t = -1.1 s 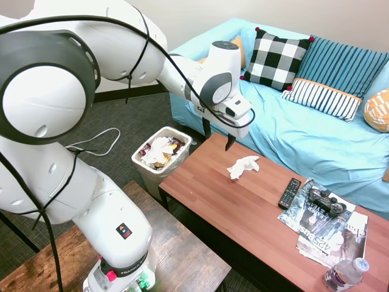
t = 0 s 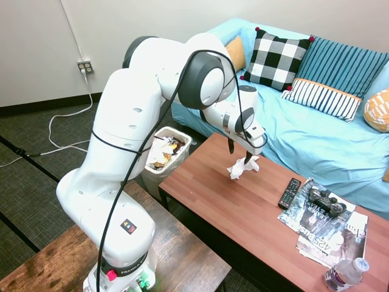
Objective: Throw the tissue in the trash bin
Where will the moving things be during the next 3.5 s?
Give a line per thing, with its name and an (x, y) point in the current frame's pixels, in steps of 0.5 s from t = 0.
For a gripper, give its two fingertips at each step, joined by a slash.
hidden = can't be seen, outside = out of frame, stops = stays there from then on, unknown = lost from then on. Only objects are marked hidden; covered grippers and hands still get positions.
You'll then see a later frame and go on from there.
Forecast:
crumpled white tissue: (243, 167) (243, 167) (243, 167) (241, 164) (240, 161) (231, 158) (190, 152) (157, 147)
robot gripper: (232, 153)/(245, 164) (235, 160)/(247, 170) (234, 163)/(246, 173) (235, 161)/(243, 169) (235, 160)/(241, 164) (228, 157)/(230, 159) (188, 151)/(190, 153) (156, 147)/(158, 149)

